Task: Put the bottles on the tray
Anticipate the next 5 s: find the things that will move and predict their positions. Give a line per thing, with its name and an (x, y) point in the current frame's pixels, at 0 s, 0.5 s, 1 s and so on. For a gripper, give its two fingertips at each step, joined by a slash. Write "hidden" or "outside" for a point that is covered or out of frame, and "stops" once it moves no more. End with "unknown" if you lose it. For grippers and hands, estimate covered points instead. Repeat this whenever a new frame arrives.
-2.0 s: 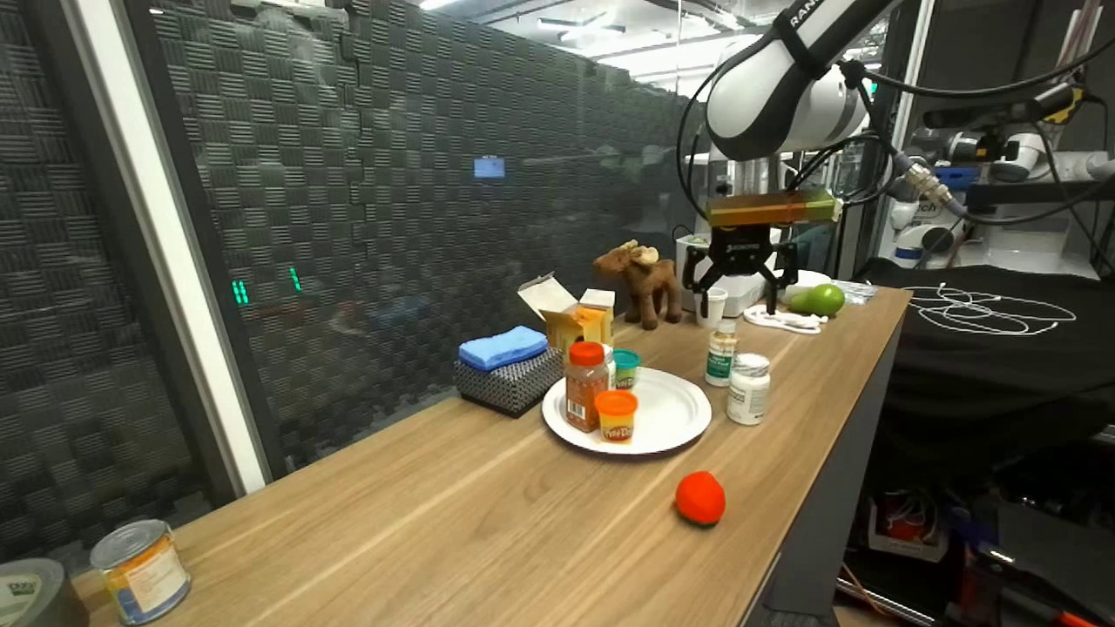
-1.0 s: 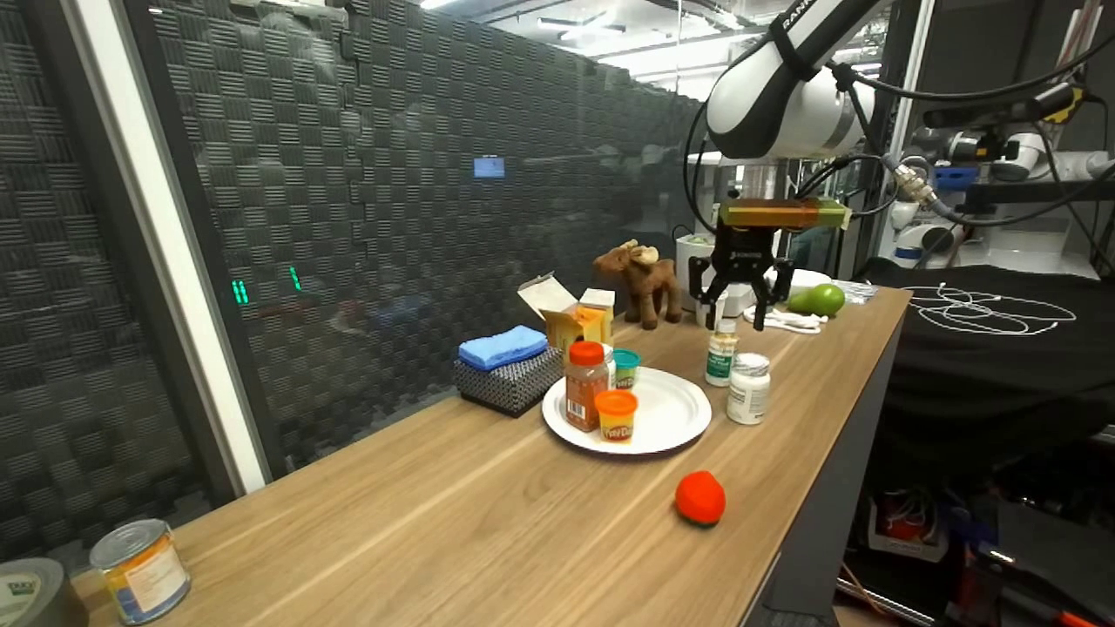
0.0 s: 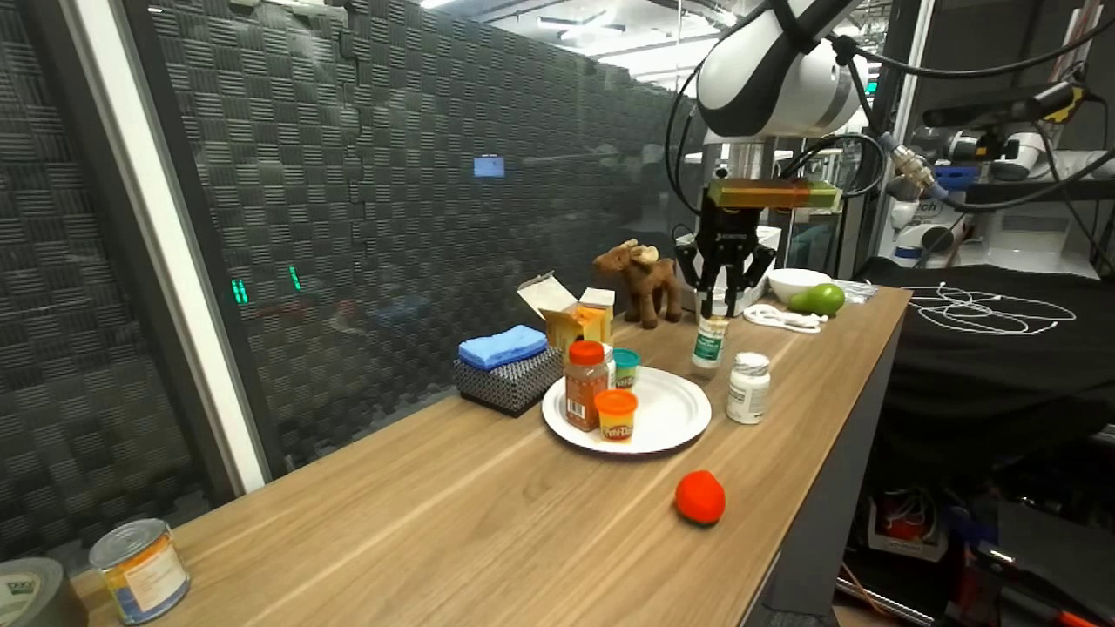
small bottle with green label: (711, 338) (683, 335) (662, 367) stops
gripper: (729, 317)/(710, 318) (700, 313)/(681, 315) (679, 342)/(660, 345) (680, 348)/(661, 351) (683, 338)/(652, 344) (692, 312)/(638, 319) (737, 300)/(681, 303) (778, 322)/(722, 325) (788, 348)/(732, 354) (780, 355)/(725, 363) (768, 368)/(731, 374)

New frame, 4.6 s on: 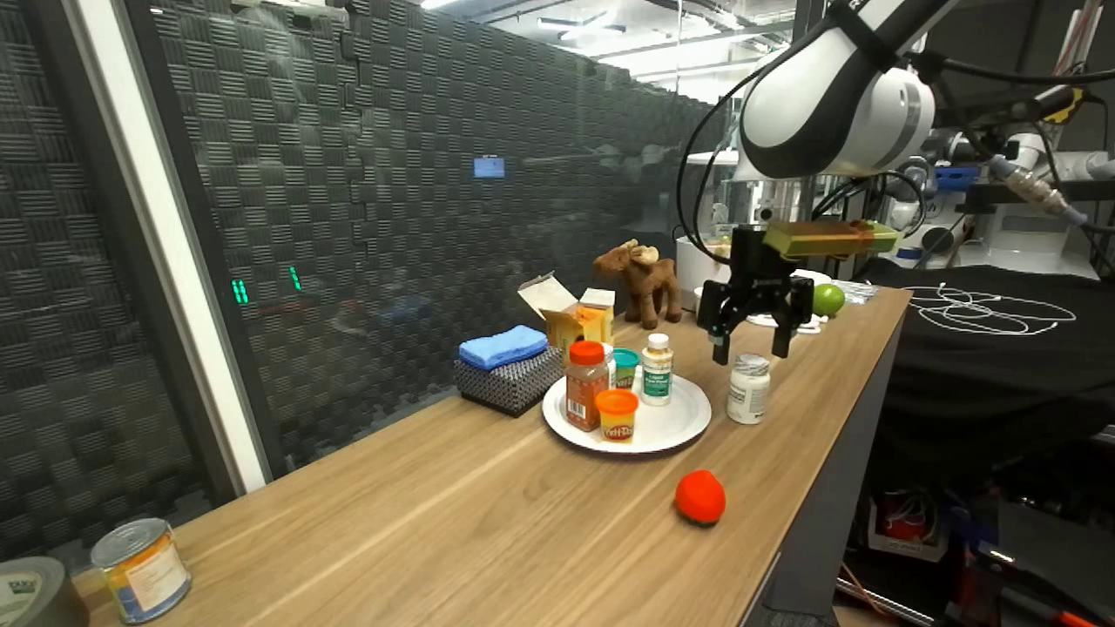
white pill bottle: (747, 388) (747, 386) (739, 377) (710, 370) (678, 375) (660, 380) (657, 378) (652, 374) (648, 372) (647, 376) (648, 385)
gripper: (778, 357)/(724, 364) (764, 370)/(734, 375) (761, 357)/(733, 362) (726, 348)/(698, 353) (691, 354)/(663, 360) (676, 359)/(650, 365) (675, 356)/(648, 361) (669, 354)/(642, 358) (664, 351)/(637, 356) (663, 348)/(622, 355) (657, 345)/(600, 353)

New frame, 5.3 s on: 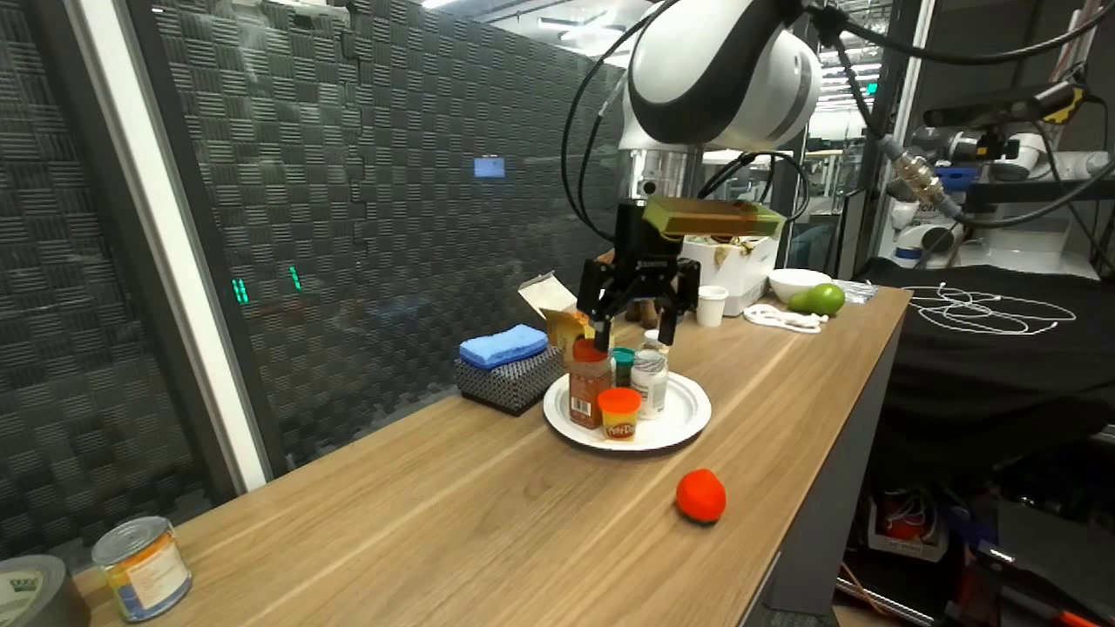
red toy strawberry: (700, 498) (700, 498) (700, 498) (700, 498) (716, 495) (739, 496) (745, 496) stops
gripper: (664, 345)/(605, 352) (705, 357)/(641, 361) (742, 426)/(673, 440) (748, 478)/(677, 504) (738, 469)/(681, 491) (724, 479)/(705, 486) (716, 467)/(692, 474) (703, 419)/(643, 433) (756, 444)/(688, 481) (769, 451)/(702, 489) (787, 449)/(722, 479)

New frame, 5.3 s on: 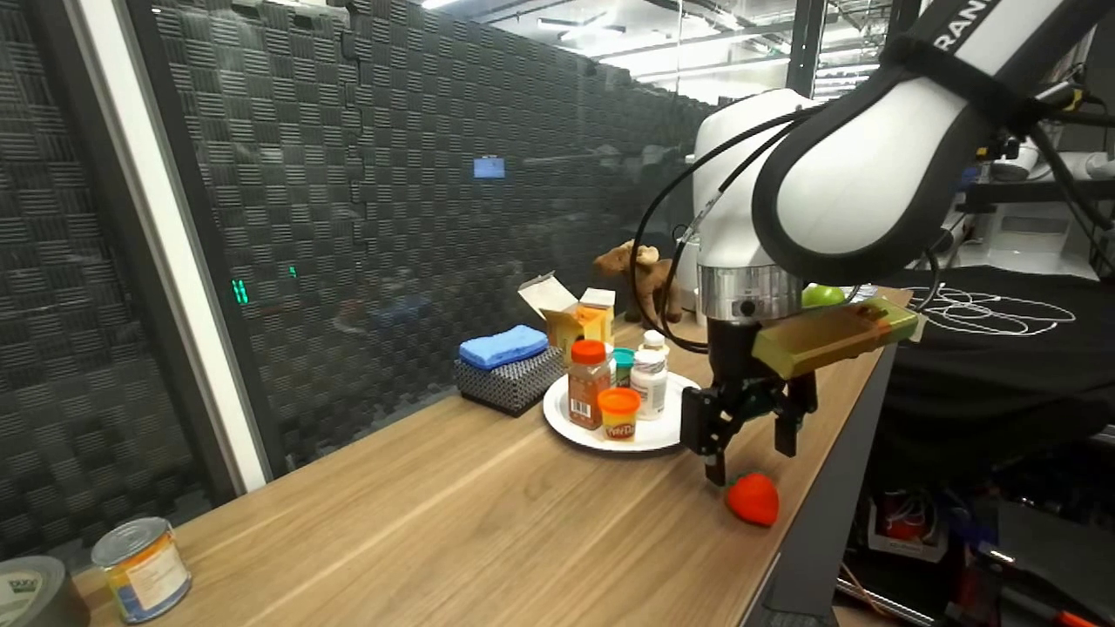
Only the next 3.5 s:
red toy strawberry: (751, 498) (749, 498) (749, 498) (754, 495) (717, 451) (681, 406) (667, 404) (667, 412)
gripper: (782, 453)/(719, 481) (776, 465)/(711, 486) (783, 482)/(717, 504) (772, 506)/(736, 520) (742, 476)/(705, 485) (693, 409)/(658, 410) (678, 407)/(640, 407) (688, 398)/(625, 395)

